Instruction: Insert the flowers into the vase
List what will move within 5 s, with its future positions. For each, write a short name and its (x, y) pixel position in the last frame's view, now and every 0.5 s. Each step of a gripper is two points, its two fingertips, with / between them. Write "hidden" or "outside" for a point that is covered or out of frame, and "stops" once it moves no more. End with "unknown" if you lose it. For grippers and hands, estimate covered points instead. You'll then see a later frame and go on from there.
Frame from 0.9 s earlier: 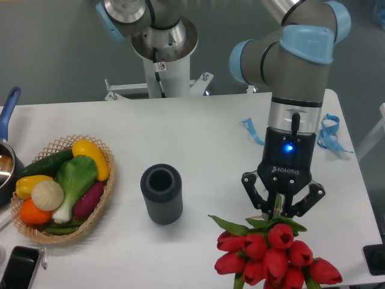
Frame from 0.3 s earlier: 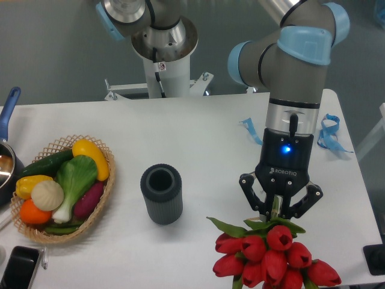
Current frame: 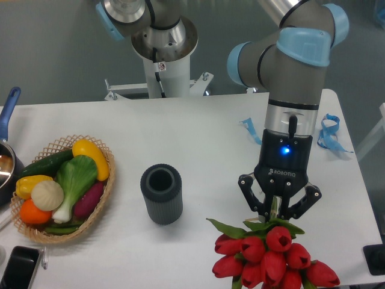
red tulip bouquet: (271, 255) (260, 260) (230, 229) (187, 176) (152, 138) (140, 130) (133, 131) (140, 141) (146, 150) (151, 157) (155, 161)
gripper: (275, 237)/(264, 235) (267, 245)/(255, 242) (238, 230)/(228, 225) (193, 183)/(184, 177) (162, 169)/(153, 161) (151, 166)/(144, 158) (141, 164)/(134, 156) (145, 170)/(138, 162) (152, 178)/(145, 170) (156, 181)/(150, 174) (162, 185)/(155, 177)

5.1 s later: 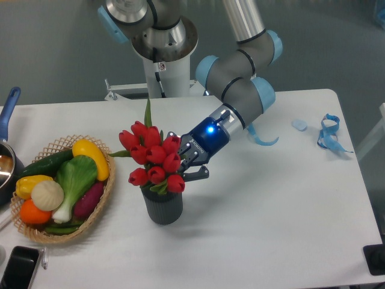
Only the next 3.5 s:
red tulip bouquet: (155, 161) (157, 168) (156, 172) (153, 172) (150, 171) (146, 168) stops
gripper: (162, 185)/(155, 177) (167, 189)/(153, 174) (171, 191)/(152, 169) (181, 189)/(155, 162) (208, 178)/(180, 156) (259, 167)/(225, 152) (323, 146)/(281, 138) (344, 115)/(304, 99)

